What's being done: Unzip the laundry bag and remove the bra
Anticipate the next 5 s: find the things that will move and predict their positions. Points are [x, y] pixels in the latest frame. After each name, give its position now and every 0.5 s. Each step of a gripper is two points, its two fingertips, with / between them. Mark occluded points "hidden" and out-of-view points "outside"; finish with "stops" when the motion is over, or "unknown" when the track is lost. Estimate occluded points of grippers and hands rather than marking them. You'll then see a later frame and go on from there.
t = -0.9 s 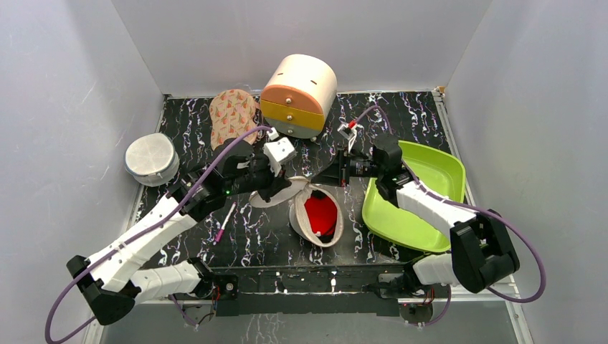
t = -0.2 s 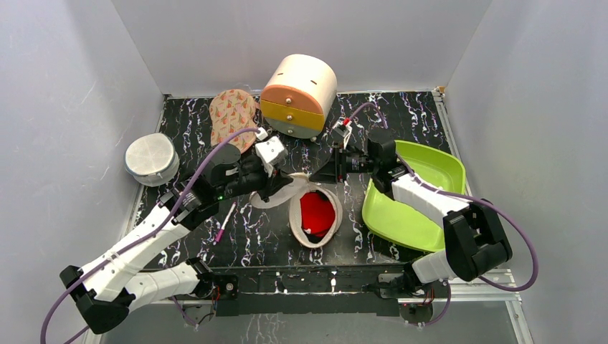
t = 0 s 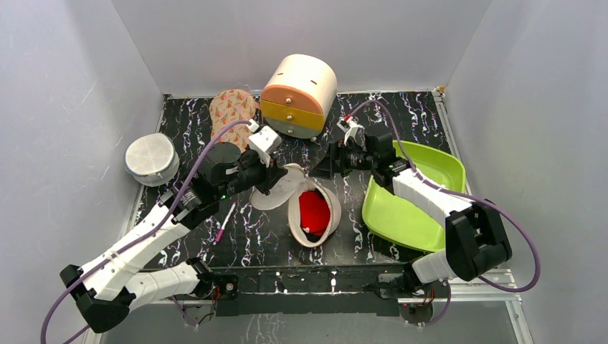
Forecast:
red bra with black straps: [314, 213] [312, 207] [310, 204] [309, 200] [309, 198] [309, 198] [308, 199] stops
robot's left gripper: [287, 169]/[287, 169] [284, 165]/[284, 165] [282, 162]/[282, 162] [253, 152]/[274, 162] [269, 181]/[286, 186] [283, 194]/[300, 195] [289, 210]/[293, 210] [289, 215]/[291, 215] stops
robot's right gripper: [309, 173]/[319, 169] [317, 161]/[328, 157] [299, 203]/[306, 196] [304, 206]/[313, 199] [304, 208]/[311, 205] [304, 207]/[310, 204] [309, 211]/[316, 208] [294, 205]/[302, 200] [296, 203]/[301, 199] [296, 205]/[302, 200] [299, 205]/[301, 204]

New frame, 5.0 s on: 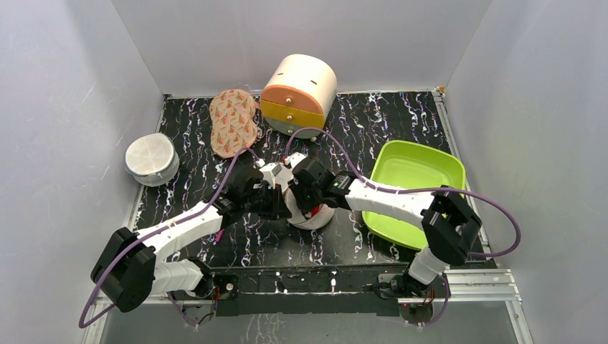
red bra with black straps: [308, 202] [308, 202] [307, 201] [306, 202] [306, 202] [303, 200] [300, 191] [308, 163] [325, 146] [372, 160] [419, 174]
robot's left gripper: [290, 215]/[291, 215] [290, 215]/[291, 215] [291, 215]/[292, 215] [290, 216]/[291, 216] [290, 216]/[291, 216] [290, 216]/[291, 216] [290, 216]/[291, 216] [290, 216]/[291, 216] [287, 210]/[295, 211] [280, 201]/[298, 206] [278, 203]/[298, 208]
robot's right gripper: [299, 205]/[301, 204] [301, 203]/[301, 203] [301, 203]/[302, 202] [300, 205]/[304, 202] [300, 207]/[300, 207] [300, 200]/[300, 200] [292, 182]/[292, 182] [311, 144]/[311, 144] [320, 145]/[320, 145] [400, 133]/[400, 133] [413, 158]/[420, 162]

